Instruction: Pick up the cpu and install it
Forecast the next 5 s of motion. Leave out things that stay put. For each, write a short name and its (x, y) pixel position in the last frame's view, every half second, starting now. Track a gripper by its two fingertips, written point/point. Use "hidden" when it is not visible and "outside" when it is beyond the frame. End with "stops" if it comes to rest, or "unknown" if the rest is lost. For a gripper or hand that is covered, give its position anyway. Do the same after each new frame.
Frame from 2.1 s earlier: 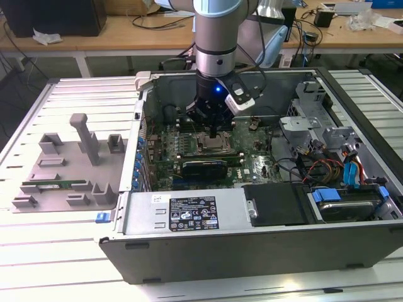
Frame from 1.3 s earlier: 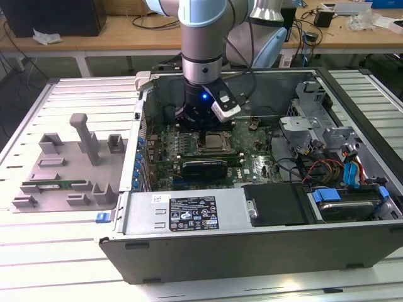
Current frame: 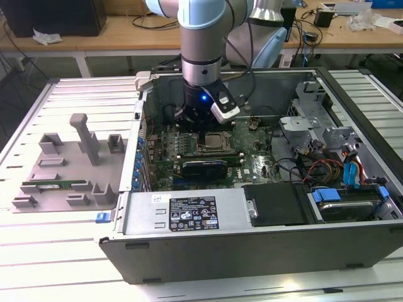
gripper: (202, 142)/(202, 142) (202, 142)/(202, 142) (201, 142)/(201, 142) (201, 142)/(201, 142) (201, 142)/(201, 142) (201, 140)/(201, 140) (201, 135)/(201, 135) (201, 132)/(201, 132) (204, 131)/(204, 132) (212, 131)/(212, 131) (215, 131)/(214, 131)

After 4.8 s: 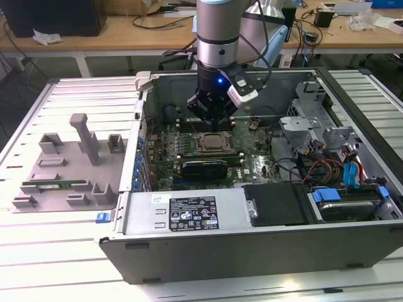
gripper: (215, 131)/(214, 131) (215, 131)/(214, 131) (215, 131)/(214, 131) (213, 131)/(212, 131) (210, 131)/(210, 131) (203, 131)/(203, 131) (197, 132)/(197, 132) (190, 132)/(190, 132) (186, 132)/(186, 132) stops

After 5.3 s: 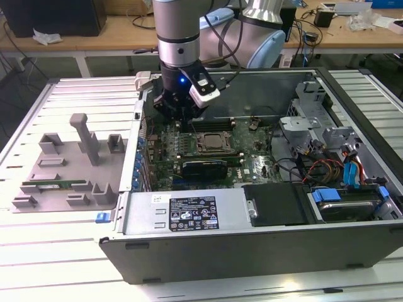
thin metal CPU socket lever: (193, 126) (193, 126) (193, 126) (193, 126) (193, 126) (193, 126) (193, 126) (195, 125) (197, 124) (202, 125) (208, 127)
gripper: (186, 131)/(185, 131) (186, 130)/(185, 130) (186, 128)/(185, 128) (184, 126)/(184, 126) (183, 123)/(183, 123) (183, 120)/(183, 120) (184, 120)/(184, 120) (188, 120)/(188, 120) (193, 120)/(193, 120) (197, 120)/(196, 120) (197, 120)/(197, 120)

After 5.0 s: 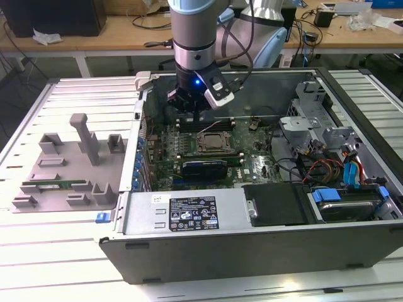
gripper: (197, 120)/(197, 120) (199, 121)/(199, 121) (203, 121)/(202, 122) (205, 122)/(205, 122) (209, 122)/(209, 122) (212, 123)/(212, 123) (213, 124)/(213, 124) (213, 124)/(213, 124) (213, 125)/(213, 125) stops

